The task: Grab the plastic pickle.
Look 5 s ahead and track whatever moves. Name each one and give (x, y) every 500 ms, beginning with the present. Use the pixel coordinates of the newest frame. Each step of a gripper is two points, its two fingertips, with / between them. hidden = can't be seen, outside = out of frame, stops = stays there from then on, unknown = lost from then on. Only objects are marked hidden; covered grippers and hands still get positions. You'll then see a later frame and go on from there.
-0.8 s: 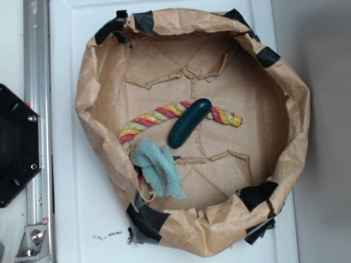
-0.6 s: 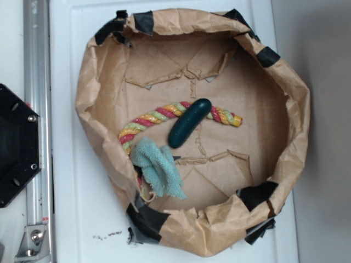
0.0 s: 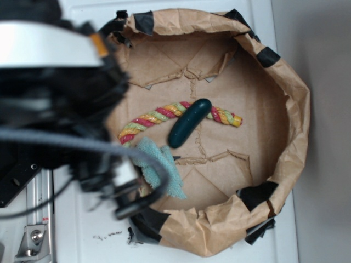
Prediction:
dark green plastic pickle: (190, 123) (190, 123) (189, 124) (199, 130) (208, 128) (212, 127) (222, 128) (232, 129) (235, 130) stops
multicolored twisted rope: (163, 115) (163, 115) (163, 116) (165, 114) (167, 112) (167, 112) (164, 112) (161, 112) (158, 113) (155, 113) (154, 112)
light teal cloth: (159, 167) (159, 167) (159, 167) (159, 167) (159, 167) (158, 166) (155, 159) (152, 153) (145, 143) (139, 137) (138, 137)
black robot gripper: (82, 115)/(104, 152) (155, 111)/(181, 139) (179, 111)/(203, 132) (203, 114)/(215, 139) (216, 113)/(223, 140) (221, 109)/(225, 140) (225, 111)/(226, 143) (230, 112)/(227, 146) (235, 115)/(230, 147) (236, 116)/(231, 145) (233, 117)/(229, 142)

